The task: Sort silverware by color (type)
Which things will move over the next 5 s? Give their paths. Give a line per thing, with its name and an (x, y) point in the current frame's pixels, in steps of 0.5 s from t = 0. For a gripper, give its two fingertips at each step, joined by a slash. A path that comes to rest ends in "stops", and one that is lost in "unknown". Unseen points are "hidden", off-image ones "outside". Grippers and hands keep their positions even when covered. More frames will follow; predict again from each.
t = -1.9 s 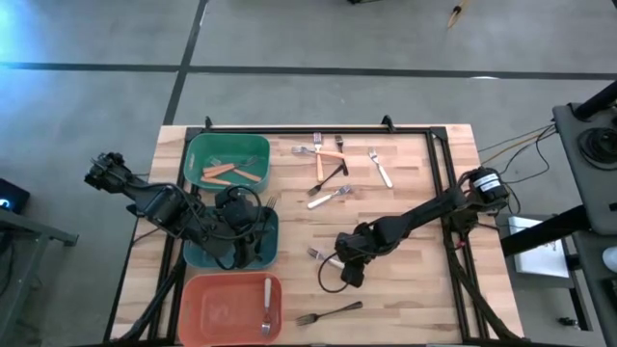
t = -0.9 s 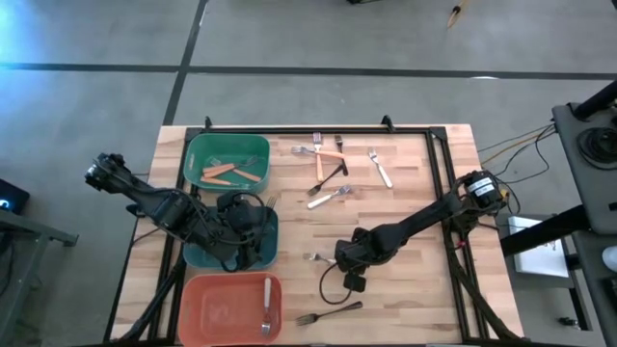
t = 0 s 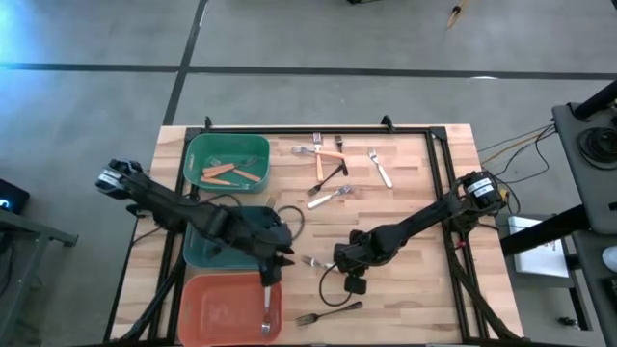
robot's left gripper: (293, 255)/(293, 264) (306, 263)/(304, 272) (312, 263)/(311, 272) (319, 261)/(318, 270) (323, 258)/(323, 267) (319, 263)/(319, 271) (312, 259)/(312, 267) (309, 262)/(310, 266) stops
robot's right gripper: (354, 268)/(354, 268) (352, 270)/(352, 267) (351, 271)/(351, 268) (351, 271)/(351, 268) (351, 271)/(352, 268) (351, 271)/(352, 268) (350, 271)/(350, 268) (345, 270)/(346, 267) (345, 271)/(346, 268) (345, 272)/(347, 263) (347, 266)/(347, 257)

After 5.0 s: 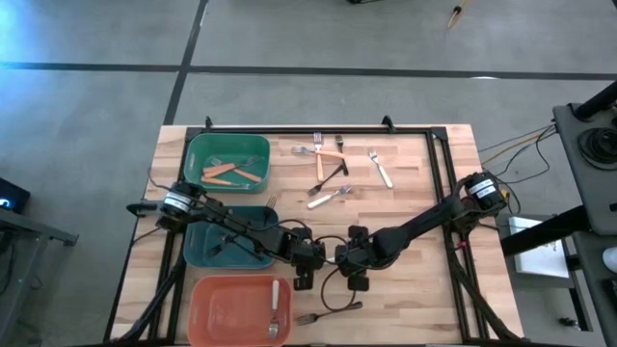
robot's left gripper: (309, 265)/(309, 268) (309, 266)/(310, 268) (312, 267)/(312, 269) (314, 266)/(314, 268) (314, 265)/(314, 268) (321, 267)/(321, 269) (321, 259)/(322, 264) (320, 255)/(320, 262) (319, 259)/(319, 259) stops
robot's right gripper: (347, 266)/(347, 257) (349, 261)/(348, 252) (346, 261)/(346, 256) (349, 262)/(349, 262) (351, 265)/(351, 262) (353, 262)/(353, 258) (354, 263)/(354, 260) (354, 264)/(354, 261) (355, 268)/(355, 265) (346, 280)/(346, 278) (345, 279)/(345, 276)

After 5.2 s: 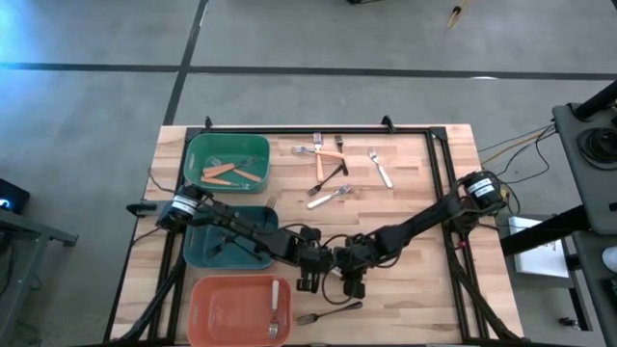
white-handled fork: (326, 267) (326, 265) (327, 263) (329, 259) (334, 250) (340, 240) (346, 226) (336, 202) (327, 184) (318, 166) (316, 164)
robot's left gripper: (316, 263)/(316, 263) (316, 267)/(316, 267) (316, 264)/(316, 266) (313, 262)/(313, 268) (316, 258)/(316, 265) (313, 245)/(314, 251) (317, 228)/(319, 234) (287, 188)/(291, 193) (290, 173)/(290, 178) (310, 174)/(312, 182) (320, 176)/(321, 185)
robot's right gripper: (343, 280)/(343, 275) (346, 274)/(346, 271) (349, 272)/(349, 271) (350, 272)/(350, 271) (357, 259)/(357, 258) (366, 253)/(366, 252) (379, 245)/(379, 243) (343, 211)/(344, 210) (325, 187)/(325, 186) (320, 189)/(320, 188) (319, 188)/(320, 187)

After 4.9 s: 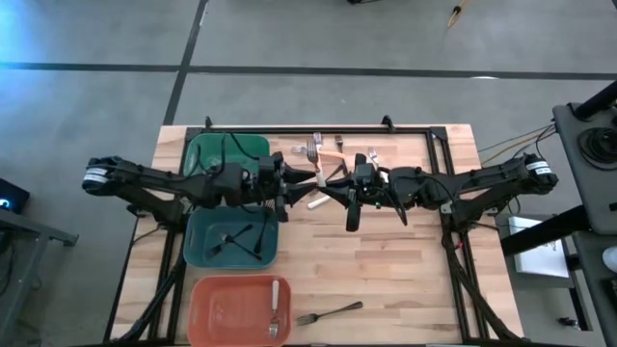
white-handled fork: (316, 164) (316, 163) (304, 185) (274, 240) (247, 288) (236, 324) (236, 333) stops
robot's left gripper: (317, 175)/(318, 184) (325, 177)/(326, 183) (326, 181)/(326, 182) (298, 204)/(298, 205) (238, 298)/(238, 299) (230, 306)/(230, 316) (226, 270)/(226, 281) (226, 272)/(226, 283) stops
robot's right gripper: (319, 188)/(320, 187) (319, 188)/(320, 187) (320, 191)/(320, 188) (347, 204)/(349, 194) (360, 221)/(362, 214) (357, 253)/(359, 245) (346, 300)/(345, 291) (337, 305)/(335, 297) (337, 313)/(334, 305) (335, 311)/(333, 304) (334, 303)/(334, 302)

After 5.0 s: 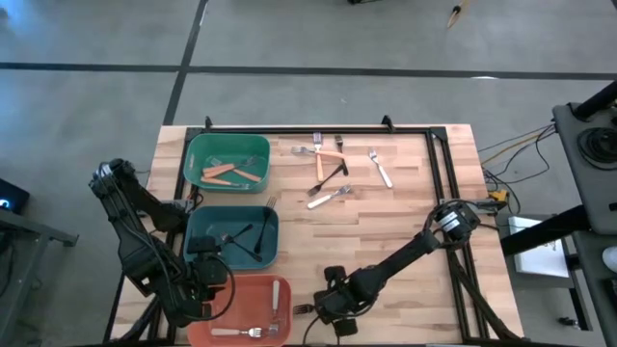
black fork: (327, 307) (327, 302) (327, 278) (326, 277) (323, 270) (312, 244) (283, 215) (281, 201) (281, 200) (281, 199) (281, 194)
robot's left gripper: (224, 276)/(224, 286) (224, 276)/(224, 287) (222, 277)/(222, 288) (223, 275)/(223, 286) (224, 274)/(224, 285) (223, 273)/(224, 284) (241, 228)/(246, 238) (255, 201)/(262, 208) (258, 188)/(266, 194) (260, 189)/(268, 194) (262, 191)/(270, 197)
robot's right gripper: (334, 303)/(334, 302) (331, 296)/(331, 296) (335, 276)/(335, 276) (330, 275)/(330, 273) (326, 272)/(326, 271) (318, 246)/(318, 245) (278, 210)/(278, 209) (273, 197)/(273, 197) (273, 196)/(273, 195) (273, 193)/(273, 193) (272, 189)/(272, 189)

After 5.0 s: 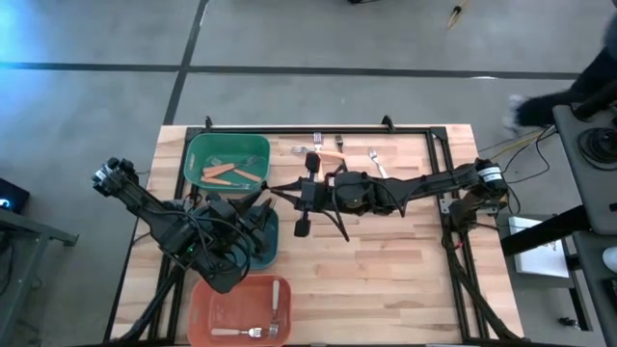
black fork: (281, 194) (278, 195) (275, 196) (273, 196) (249, 223) (233, 247) (236, 251) (242, 252) stops
robot's left gripper: (262, 191)/(270, 197) (263, 193)/(270, 199) (255, 184)/(262, 188) (258, 186)/(258, 186) (258, 208)/(258, 208) (232, 226)/(233, 227) (246, 215)/(252, 220) (245, 200)/(251, 206) (237, 192)/(243, 198) stops
robot's right gripper: (272, 189)/(272, 189) (269, 194)/(269, 193) (268, 197)/(269, 196) (269, 198)/(269, 195) (301, 202)/(302, 192) (326, 199)/(327, 192) (333, 203)/(332, 196) (333, 198)/(331, 193) (338, 193)/(337, 188) (336, 191)/(335, 186) (331, 191)/(328, 186)

